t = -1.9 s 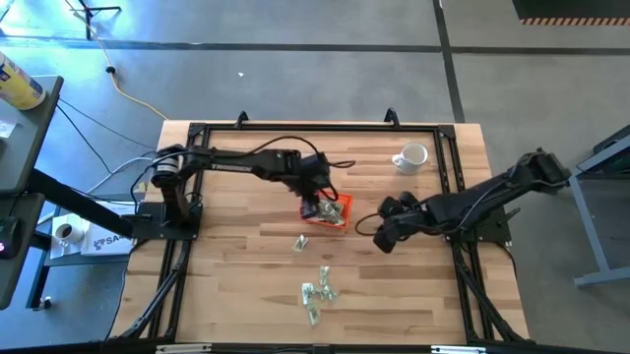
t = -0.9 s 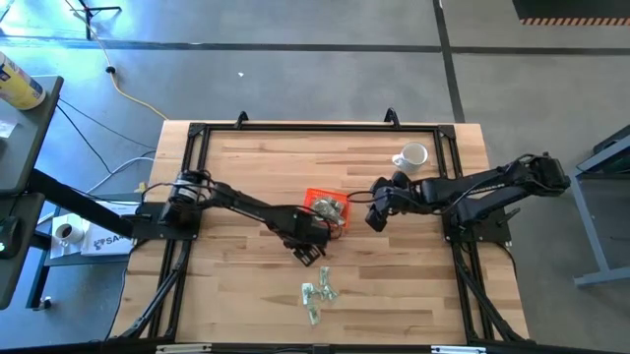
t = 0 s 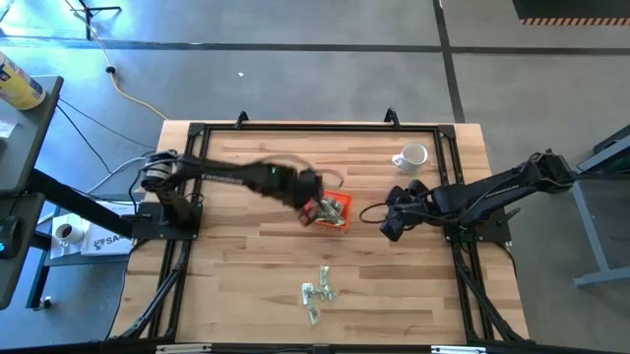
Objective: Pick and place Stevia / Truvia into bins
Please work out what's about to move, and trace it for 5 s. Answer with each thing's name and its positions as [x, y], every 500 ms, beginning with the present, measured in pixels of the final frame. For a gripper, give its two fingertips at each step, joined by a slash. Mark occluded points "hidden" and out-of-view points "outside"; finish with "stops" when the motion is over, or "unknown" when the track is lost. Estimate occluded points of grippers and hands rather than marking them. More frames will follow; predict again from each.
green and white sweetener packet: [324, 275] [324, 275] [324, 275] [324, 275] hidden hidden hidden hidden [323, 207] stops
robot's left gripper: [303, 200]/[303, 200] [319, 196]/[322, 201] [296, 204]/[300, 215] [265, 227]/[266, 235] [252, 234]/[254, 241] [250, 230]/[252, 237] [247, 227]/[249, 234] [258, 231]/[260, 238] [291, 266]/[288, 274] [309, 291]/[306, 299] [309, 287]/[301, 302]
robot's right gripper: [384, 215]/[393, 202] [377, 218]/[385, 206] [358, 227]/[366, 216] [335, 272]/[343, 258] [320, 276]/[332, 267] [331, 277]/[337, 273] [327, 210]/[328, 209] [327, 211]/[333, 205] [345, 256]/[358, 238] [367, 283]/[382, 264] [377, 294]/[390, 275]

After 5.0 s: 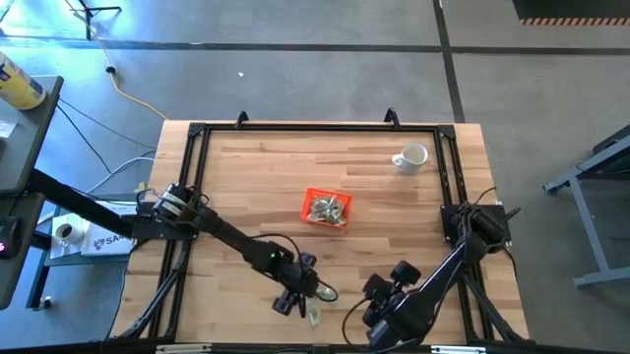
green and white sweetener packet: [332, 296] [332, 296] [332, 296] [332, 296] hidden hidden hidden hidden hidden [327, 209] [327, 209]
robot's left gripper: [309, 287]/[301, 302] [288, 267]/[287, 268] [315, 193]/[315, 194] [295, 200]/[297, 213] [258, 224]/[260, 235] [248, 230]/[250, 238] [249, 227]/[251, 236] [258, 239]/[260, 247] [286, 256]/[288, 267] [306, 279]/[313, 294] [312, 279]/[319, 293]
robot's right gripper: [377, 294]/[390, 275] [380, 285]/[394, 267] [377, 279]/[391, 261] [355, 291]/[364, 269] [331, 304]/[337, 282] [332, 306]/[340, 286] [329, 287]/[330, 284] [334, 218]/[334, 218] [334, 222]/[340, 207] [356, 242]/[366, 222] [369, 256]/[382, 237]

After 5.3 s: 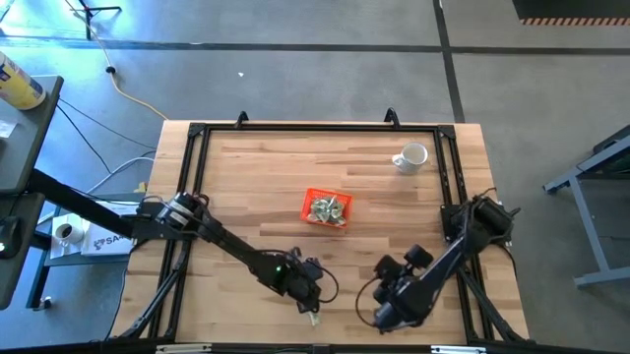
robot's left gripper: [306, 276]/[308, 282] [288, 235]/[288, 235] [323, 195]/[324, 196] [302, 204]/[306, 216] [259, 235]/[263, 245] [243, 239]/[246, 249] [242, 235]/[244, 245] [241, 233]/[244, 243] [228, 248]/[232, 257] [238, 268]/[243, 276] [240, 265]/[244, 272]
robot's right gripper: [390, 271]/[404, 255] [392, 272]/[406, 258] [387, 275]/[399, 263] [361, 293]/[370, 279] [327, 313]/[328, 296] [314, 314]/[323, 300] [315, 318]/[326, 305] [319, 291]/[320, 290] [319, 222]/[319, 221] [334, 211]/[334, 210] [331, 210]/[336, 201]

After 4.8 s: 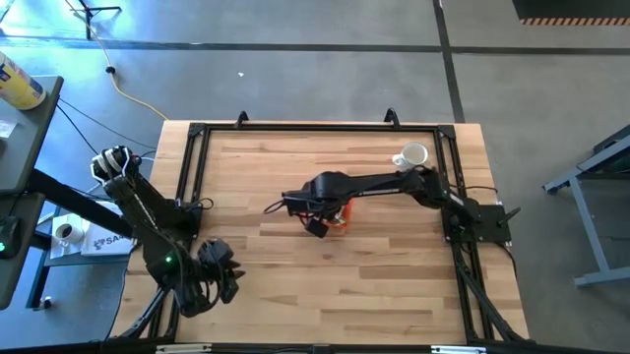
robot's left gripper: [241, 266]/[245, 274] [240, 266]/[245, 275] [288, 251]/[288, 260] [267, 214]/[265, 221] [258, 219]/[254, 226] [251, 194]/[247, 202] [252, 178]/[251, 185] [256, 182]/[256, 188] [255, 189]/[256, 195] [254, 191]/[256, 197] [249, 193]/[247, 201]
robot's right gripper: [332, 208]/[333, 205] [336, 220]/[344, 205] [327, 266]/[340, 255] [328, 229]/[341, 216] [287, 255]/[294, 240] [347, 228]/[344, 215] [392, 215]/[385, 203] [393, 220]/[388, 208] [389, 221]/[386, 211] [388, 224]/[386, 214] [397, 219]/[393, 209]

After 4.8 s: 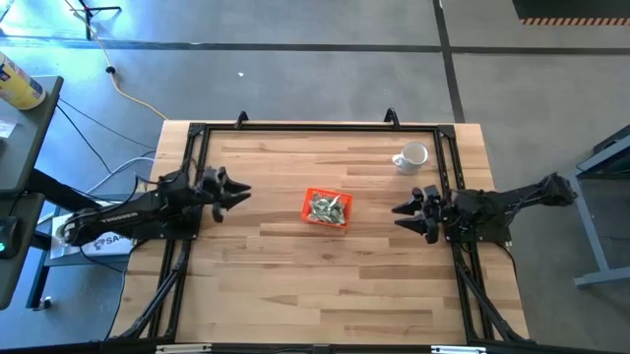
robot's left gripper: [251, 188]/[250, 195] [248, 207]/[245, 215] stops

